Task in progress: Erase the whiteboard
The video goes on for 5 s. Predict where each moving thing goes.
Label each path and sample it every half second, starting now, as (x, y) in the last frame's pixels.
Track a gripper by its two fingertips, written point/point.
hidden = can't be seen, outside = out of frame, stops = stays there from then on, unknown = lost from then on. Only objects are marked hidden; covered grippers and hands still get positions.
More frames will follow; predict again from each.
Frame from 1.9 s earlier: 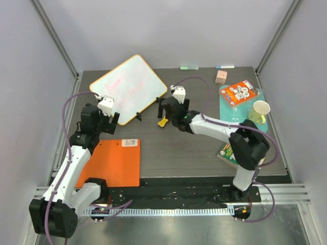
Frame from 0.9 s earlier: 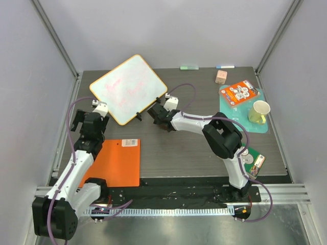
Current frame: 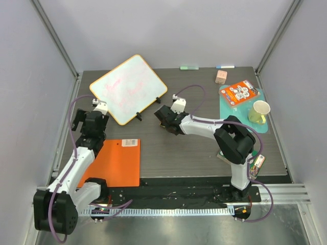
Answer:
small yellow eraser: (164, 123) hidden hidden (162, 121) hidden hidden hidden hidden hidden hidden (151, 93)
robot's left gripper: (74, 122)/(92, 125) (75, 123)/(93, 127) (76, 125)/(94, 129) (78, 129)/(96, 132) (79, 130)/(96, 134) (80, 131)/(97, 136) (81, 132)/(98, 136) (72, 116)/(89, 112) (86, 105)/(93, 97) (91, 92)/(95, 85) (98, 87)/(100, 84)
robot's right gripper: (167, 121)/(175, 123) (159, 117)/(167, 120) (160, 118)/(168, 120) (159, 115)/(169, 117) (160, 120)/(169, 122) (161, 119)/(169, 121) (165, 119)/(170, 120) (162, 107)/(167, 107) (159, 98)/(164, 98) (156, 98)/(161, 98) (151, 93)/(155, 93)

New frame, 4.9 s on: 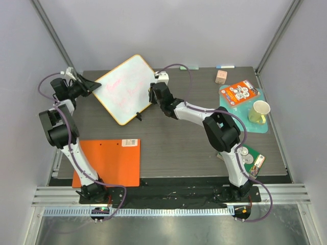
small yellow eraser: (151, 93) (147, 89) (140, 84) (132, 91) (131, 94) (132, 95) (129, 100) hidden hidden hidden hidden
robot's left gripper: (98, 86)/(100, 84) (99, 87)/(100, 86) (102, 88)/(103, 88) (102, 91)/(103, 90) stops
robot's right gripper: (151, 94)/(155, 93) (146, 89)/(150, 89) (137, 84)/(141, 82) (131, 96)/(134, 94) (138, 90)/(142, 89) (149, 85)/(153, 84) (129, 103)/(133, 101) (124, 105)/(128, 103) (113, 97)/(117, 95) (124, 103)/(129, 101) (130, 110)/(134, 109)

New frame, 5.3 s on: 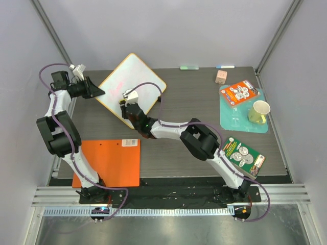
small yellow eraser: (124, 105) (129, 107) (136, 106) (133, 89) (152, 81) (132, 95) (137, 84) (141, 80) (132, 83) (148, 81) (135, 98)
robot's left gripper: (103, 92)/(105, 92) (104, 93)/(105, 93) (104, 93)/(105, 92) (104, 93)/(105, 93) (106, 96)/(107, 96) (104, 97)/(105, 97) (105, 97)/(106, 97) (106, 100)/(107, 100) (105, 101)/(106, 101) stops
robot's right gripper: (121, 107)/(126, 105) (124, 105)/(129, 104) (136, 110)/(140, 109) (132, 89)/(137, 89) (150, 83)/(154, 83) (129, 102)/(134, 102) (140, 82)/(144, 82) (139, 86)/(143, 86) (132, 82)/(137, 82) (146, 81)/(150, 82) (131, 101)/(136, 100)

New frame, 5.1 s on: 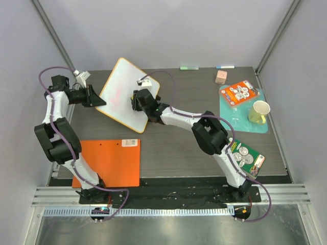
small yellow eraser: (133, 101) (156, 116) (171, 127) (172, 128) (172, 128) (172, 127) (170, 127) (169, 126) (140, 105) (119, 91) (113, 94)
robot's right gripper: (133, 103)/(137, 103) (157, 118)/(162, 118) (167, 126)/(175, 125) (170, 126)/(175, 125) (170, 126)/(175, 126) (170, 126)/(174, 126) (167, 126)/(174, 126) (169, 126)/(171, 126) (145, 105)/(148, 105) (117, 94)/(120, 94) (115, 97)/(118, 97)

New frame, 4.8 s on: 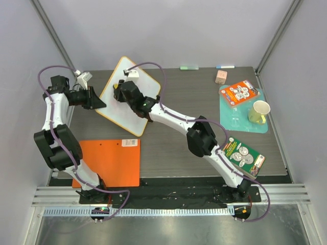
small yellow eraser: (117, 89) (108, 101) (116, 92) (125, 86) (115, 91) (125, 83) (118, 83) (113, 92) (110, 95) (133, 75) (143, 83)
robot's right gripper: (115, 92)/(119, 92) (108, 105)/(111, 104) (117, 94)/(120, 94) (126, 88)/(129, 88) (114, 93)/(117, 93) (127, 83)/(130, 83) (117, 85)/(120, 86) (111, 96)/(114, 96) (110, 96)/(113, 97) (130, 77)/(132, 78) (142, 86)/(144, 87)

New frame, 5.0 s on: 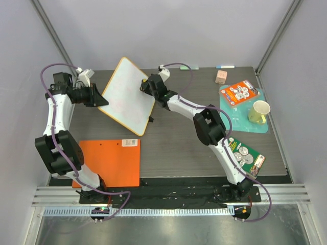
small yellow eraser: (144, 84) (142, 84) (128, 83) (122, 80) (130, 75) (138, 77) (145, 84) (139, 100) (132, 118) (134, 131) (132, 124)
robot's right gripper: (143, 87)/(145, 88) (140, 86)/(143, 86) (127, 85)/(130, 85) (112, 85)/(115, 86) (129, 76)/(131, 77) (136, 75)/(138, 76) (144, 86)/(146, 88) (143, 100)/(145, 101) (130, 123)/(133, 123) (135, 133)/(137, 133) (133, 123)/(136, 123)

